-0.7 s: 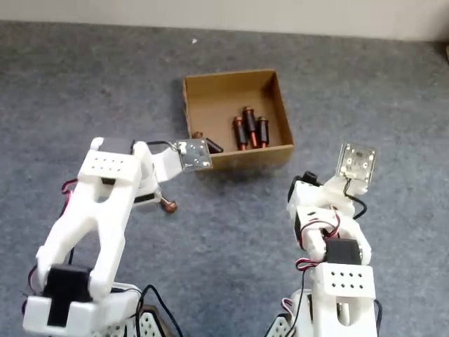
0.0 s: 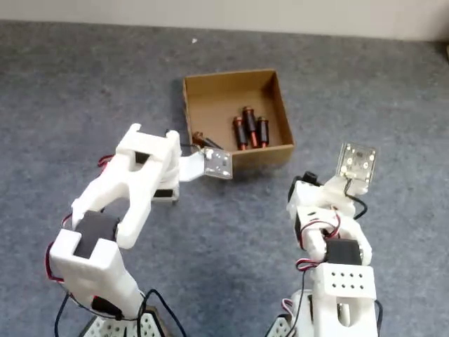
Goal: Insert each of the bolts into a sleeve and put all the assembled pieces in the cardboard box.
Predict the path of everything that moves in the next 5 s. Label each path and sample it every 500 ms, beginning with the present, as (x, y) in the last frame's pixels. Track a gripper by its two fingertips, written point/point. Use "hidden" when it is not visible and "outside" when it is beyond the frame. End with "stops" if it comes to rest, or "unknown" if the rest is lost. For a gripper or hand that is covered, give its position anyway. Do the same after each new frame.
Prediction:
copper bolt: hidden hidden hidden (166, 134) (182, 131) (207, 135) (232, 146) (235, 159) (239, 173) (255, 173) (255, 174)
black sleeve: (308, 180) (308, 180) (298, 180) (283, 177) (253, 177) hidden hidden hidden (237, 180) (254, 176) (254, 177)
left gripper: (154, 197)/(160, 190) (154, 195)/(159, 189) (153, 179)/(150, 174) (164, 148)/(155, 145) (188, 130)/(175, 127) (213, 135)/(200, 131) (237, 147)/(224, 141) (243, 161)/(229, 153) (248, 175)/(234, 166) (218, 172)/(201, 165) (163, 159)/(157, 157)
right gripper: (298, 176)/(315, 183) (298, 176)/(315, 183) (288, 177)/(305, 181) (272, 173)/(289, 175) (242, 174)/(261, 171) (225, 178)/(243, 173) (220, 182)/(236, 175) (226, 179)/(243, 174) (232, 177)/(249, 173) (245, 167)/(267, 166) (245, 169)/(267, 167)

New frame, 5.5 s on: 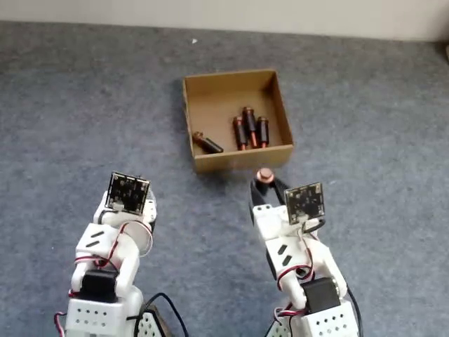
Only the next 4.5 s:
copper bolt: (262, 183) (276, 171) (251, 124) (238, 126) (233, 131) stops
black sleeve: (262, 186) (274, 173) (250, 128) (234, 133) (230, 138) stops
left gripper: (146, 180)/(140, 176) (135, 172)/(130, 168) (135, 172)/(130, 168) (133, 171)/(129, 168) (129, 171)/(124, 168) (128, 171)/(123, 168) (128, 171)/(123, 168) (129, 187)/(125, 184) (132, 212)/(128, 210) (134, 227)/(130, 225)
right gripper: (253, 180)/(274, 178) (265, 168)/(286, 165) (241, 122)/(260, 120) (234, 116)/(254, 114) (240, 125)/(257, 126) (254, 158)/(264, 158) (258, 176)/(265, 175) (261, 193)/(266, 191) (263, 215)/(269, 214) (265, 229)/(271, 227)

